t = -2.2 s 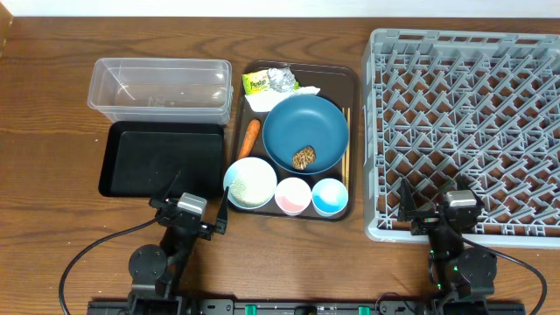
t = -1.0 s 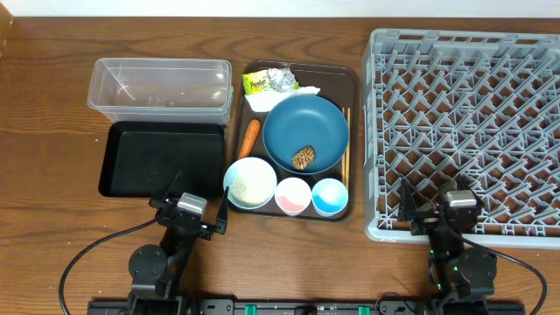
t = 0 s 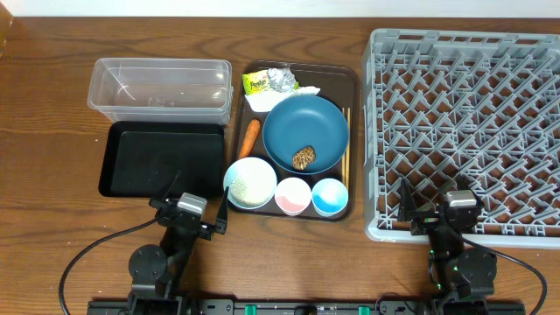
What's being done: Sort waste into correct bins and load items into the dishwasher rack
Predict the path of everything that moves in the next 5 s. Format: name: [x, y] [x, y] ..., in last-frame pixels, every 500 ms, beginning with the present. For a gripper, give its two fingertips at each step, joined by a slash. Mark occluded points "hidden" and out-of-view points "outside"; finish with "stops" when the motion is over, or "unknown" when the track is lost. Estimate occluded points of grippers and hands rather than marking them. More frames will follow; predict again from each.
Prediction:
robot's left gripper: [182, 174]/[227, 188] [182, 174]/[227, 188] [182, 174]/[227, 188] [182, 174]/[227, 188] [182, 174]/[227, 188] [192, 172]/[235, 191] [180, 155]/[228, 174] [210, 123]/[250, 142] [225, 167]/[262, 176] [255, 174]/[293, 190] [270, 182]/[291, 191]
robot's right gripper: [406, 180]/[455, 177] [406, 180]/[455, 177] [406, 180]/[455, 177] [406, 180]/[455, 177] [406, 180]/[455, 177] [407, 178]/[457, 174] [422, 168]/[479, 163] [418, 125]/[474, 117] [394, 108]/[442, 99] [391, 101]/[438, 96] [391, 100]/[438, 97]

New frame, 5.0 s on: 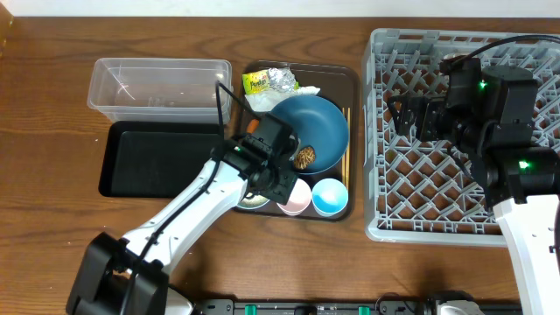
pink cup: [293, 196] [293, 196] [294, 175] [281, 140] [270, 118] [274, 124] [285, 119] [317, 101] [382, 103] [493, 134] [501, 167]
robot's left gripper: [270, 182]/[291, 191] [278, 190]/[288, 194] [285, 179]/[286, 180] [249, 112]/[250, 112] [262, 115]/[262, 116] [267, 118]/[267, 118] [267, 118]/[267, 118] [265, 110]/[268, 119] stops
robot's right gripper: [391, 100]/[438, 97] [391, 100]/[438, 97] [391, 100]/[438, 97] [374, 91]/[411, 81] [319, 119]/[331, 88] [293, 152]/[288, 112] [274, 147]/[274, 114] [284, 138]/[289, 116] [402, 92]/[421, 86] [492, 133]/[512, 149] [506, 164]/[524, 187]

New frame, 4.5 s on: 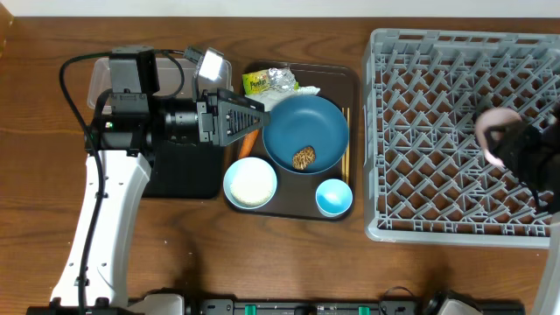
pink cup: [501, 136] [501, 170] [500, 177] [498, 185] [498, 186] [498, 186] [498, 186] [498, 186] [498, 186] hidden hidden
light blue cup: [333, 198] [333, 198] [333, 198] [333, 198] [333, 198] [333, 198] [326, 186] [304, 144] [286, 112] [285, 115] [284, 118]
robot's left gripper: [264, 107]/[269, 117] [263, 107]/[269, 116] [263, 107]/[269, 116] [260, 107]/[269, 114] [285, 164]/[313, 183] [307, 183]/[328, 205] [315, 201]/[316, 202] [266, 111]/[267, 111] [276, 109]/[276, 109] stops
robot's right gripper: [496, 136]/[515, 153] [504, 165]/[521, 187] [489, 150]/[516, 188] [505, 142]/[524, 166] [470, 110]/[499, 133] [467, 111]/[494, 133] [466, 109]/[496, 135] [432, 89]/[455, 97] [316, 116]/[327, 89] [317, 135]/[314, 96] [301, 143]/[296, 107]

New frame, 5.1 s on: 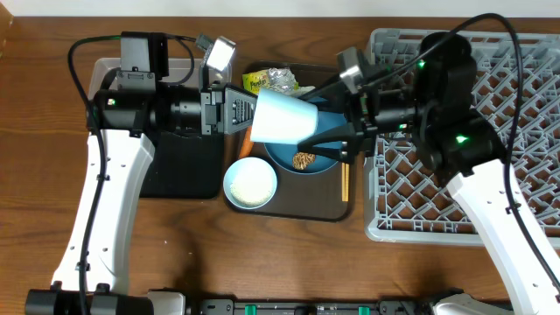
light blue cup: [283, 118] [285, 115] [415, 79] [497, 140] [552, 186] [543, 188] [540, 189] stops
robot's left gripper: [276, 109]/[276, 109] [276, 105]/[277, 112] [276, 103]/[277, 112] [276, 103]/[277, 112] [276, 103]/[278, 112] [276, 103]/[278, 112] [269, 134]/[292, 142] [252, 177]/[273, 186] [256, 184]/[275, 193] [275, 165]/[294, 176] [265, 188]/[283, 196]
robot's right gripper: [297, 143]/[293, 107] [293, 131]/[294, 105] [415, 89]/[433, 88] [557, 144]/outside outside [551, 157]/outside [505, 99]/[537, 114] [467, 91]/[501, 99] stops

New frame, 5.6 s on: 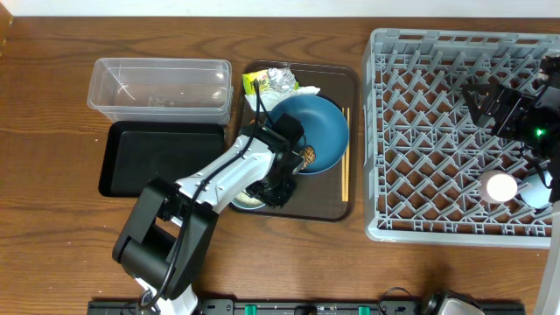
small light blue bowl: [250, 183] [250, 183] [251, 182] [251, 182] [247, 163] [221, 145] [201, 147] [179, 153] [179, 151] [181, 150] [184, 148]
white rice: [251, 186] [251, 185] [252, 185] [251, 185] hidden [206, 144] [193, 159] [173, 178] stops
robot's left gripper: [270, 201]/[275, 205] [271, 199]/[273, 200] [269, 195]/[277, 202] [268, 203]/[269, 203] [273, 186]/[274, 186] [243, 139]/[244, 139] [216, 142]/[217, 142] [187, 148]/[187, 148] [186, 146]/[186, 146] [187, 142]/[188, 142] [190, 140]/[190, 140]

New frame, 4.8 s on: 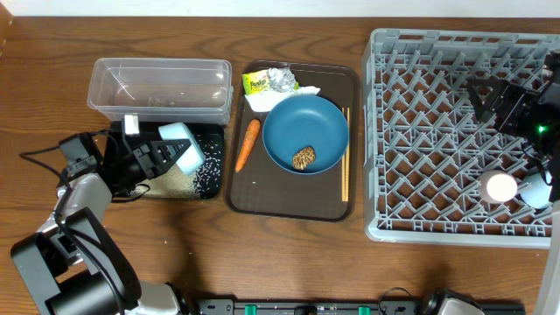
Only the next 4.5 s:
small light blue bowl: [182, 149] [185, 147] [185, 146] [185, 143] [184, 136] [184, 146] [180, 146] [191, 123] [224, 81] [338, 80]
robot's left gripper: [190, 142]/[190, 142] [192, 140]/[193, 140] [191, 138]/[191, 138] [189, 132]/[189, 132] [189, 127]/[189, 126] [180, 134]/[180, 134] [182, 132]/[182, 131] [195, 122]/[195, 122] [241, 78]/[241, 78] [360, 74]/[360, 74]

